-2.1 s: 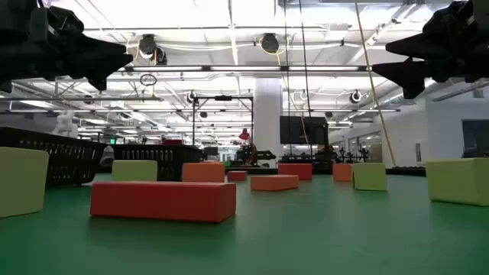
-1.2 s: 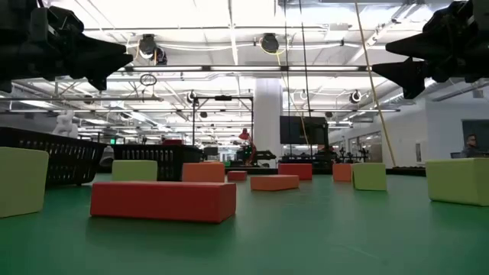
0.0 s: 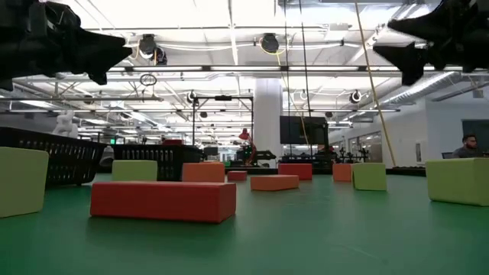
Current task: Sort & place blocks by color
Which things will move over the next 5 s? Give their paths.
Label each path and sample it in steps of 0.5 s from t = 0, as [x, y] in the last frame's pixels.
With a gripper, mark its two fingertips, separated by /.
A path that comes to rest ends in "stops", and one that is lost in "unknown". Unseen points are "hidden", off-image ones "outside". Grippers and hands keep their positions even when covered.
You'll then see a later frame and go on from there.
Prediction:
orange cylinder block: hidden hidden hidden hidden hidden hidden hidden hidden [155, 134] [130, 84] [67, 65]
robot's left gripper: [131, 50]/[125, 42] [132, 55]/[125, 43] [134, 89]/[134, 79] [153, 126]/[163, 122] [146, 150]/[160, 150] [152, 151]/[167, 151] [156, 162]/[172, 163] [163, 161]/[167, 162] [165, 135]/[170, 135] [142, 81]/[146, 75] [85, 74]/[86, 64]
robot's right gripper: [389, 28]/[375, 49] [394, 7]/[378, 30] [380, 22]/[372, 40] [320, 53]/[323, 59] [308, 71]/[313, 76] [308, 71]/[313, 76] [304, 67]/[312, 75] [303, 68]/[312, 75] [304, 70]/[312, 75] [304, 71]/[312, 76] [302, 65]/[309, 77]

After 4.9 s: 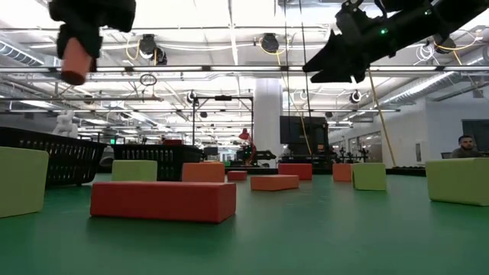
orange cylinder block: [76, 61] [37, 84] [27, 106] hidden hidden hidden hidden hidden hidden hidden hidden
red rectangular block: [295, 171] [295, 171] [295, 171] [295, 171] [295, 171] [283, 158] [264, 136] [210, 117] [173, 106] hidden hidden
robot's left gripper: [94, 71]/[96, 60] [58, 100]/[55, 92] [55, 115]/[51, 108] [96, 111]/[91, 100] [155, 37]/[160, 24] [145, 57]/[148, 45] [143, 72]/[148, 62] [146, 65]/[152, 56] [145, 64]/[150, 54] [143, 67]/[147, 57] [142, 67]/[147, 57]
robot's right gripper: [302, 66]/[309, 77] [302, 66]/[309, 78] [302, 66]/[309, 78] [295, 57]/[299, 72] [293, 135]/[293, 129] [295, 166]/[292, 161] [277, 154]/[274, 152] [195, 98]/[195, 97] [173, 124]/[176, 123] [190, 104]/[196, 109] [201, 144]/[211, 143]

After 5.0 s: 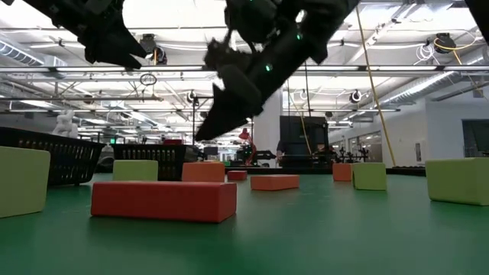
orange rectangular block: [203, 173] [203, 173] [203, 173] [210, 111] [216, 49] [208, 48] [205, 41] [184, 45] [115, 58] [27, 86] [2, 126]
robot's left gripper: [142, 67]/[147, 57] [143, 67]/[148, 56] [143, 67]/[148, 56] [144, 66]/[147, 55] [170, 38]/[166, 25] [203, 37]/[202, 32] [211, 47]/[214, 43] [203, 48]/[204, 46] [119, 87]/[119, 79] [19, 108]/[12, 95] [78, 107]/[63, 76]
robot's right gripper: [201, 144]/[211, 143] [200, 157]/[209, 158] [199, 177]/[207, 175] [215, 171]/[215, 171] [227, 63]/[227, 63] [218, 65]/[218, 65] [213, 59]/[213, 59] [219, 67]/[220, 67] [258, 105]/[263, 102] [271, 115]/[274, 111] [277, 122]/[276, 121]

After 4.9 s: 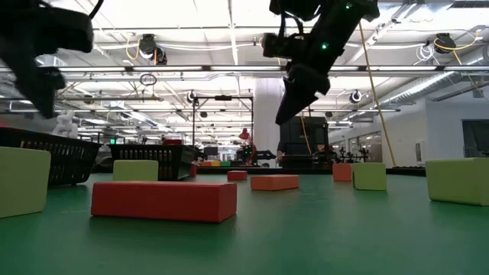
flat orange block: [274, 183] [274, 183] [268, 165] [261, 148] [235, 95] [221, 62] [222, 56] [220, 59] [219, 59] [192, 44] [127, 62]
robot's left gripper: [51, 117]/[31, 83] [152, 48]/[139, 20] [164, 33]/[154, 5] [167, 37]/[161, 16] [187, 28]/[180, 19] [210, 37]/[199, 49] [225, 33]/[219, 48] [223, 42]/[221, 46] [221, 41]/[220, 45] [194, 28]/[193, 30] [153, 19]/[150, 19]
robot's right gripper: [278, 122]/[278, 118] [284, 142]/[268, 138] [286, 185]/[266, 171] [280, 194]/[272, 191] [219, 68]/[220, 71] [219, 62]/[218, 71] [217, 51]/[217, 62] [218, 48]/[217, 62] [217, 47]/[217, 69] [221, 63]/[221, 83] [221, 63]/[221, 84]

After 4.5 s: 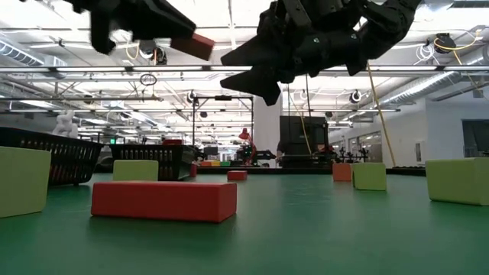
flat orange block: [192, 44] [127, 62] [62, 80] [15, 102] hidden hidden hidden hidden hidden hidden hidden
robot's left gripper: [194, 28]/[193, 30] [153, 19]/[150, 19] [99, 36]/[94, 33] [36, 76]/[26, 68] [57, 86]/[18, 62] [129, 67]/[123, 50] [134, 67]/[135, 55] stops
robot's right gripper: [221, 63]/[221, 83] [221, 63]/[221, 84] [222, 68]/[222, 88] [223, 71]/[223, 91] [223, 82]/[226, 97] [284, 134]/[290, 132] [332, 153]/[335, 152] [393, 147]/[362, 156] [394, 156]/[340, 149] [401, 188]/[355, 177] [389, 186]/[367, 180]

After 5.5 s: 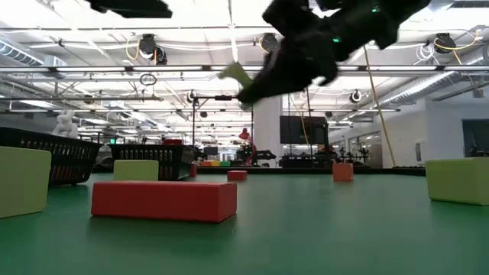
green arch block: [241, 85] [228, 59] [218, 37] [217, 37] [214, 38] hidden hidden hidden hidden hidden hidden
robot's left gripper: [173, 14]/[169, 8] [195, 19]/[190, 18] [214, 15]/[213, 31] [219, 18]/[218, 26] [199, 16]/[200, 18] outside outside outside outside [83, 65]/[49, 44] [141, 121]/[104, 117]
robot's right gripper: [236, 95]/[235, 95] [212, 61]/[214, 66] [210, 43]/[210, 54] [210, 42]/[210, 54] [210, 37]/[212, 65] [235, 94]/[236, 115] [238, 99]/[238, 119] [238, 99]/[239, 119] [242, 102]/[242, 121] [324, 130]/[307, 135] [371, 135]/[355, 145]

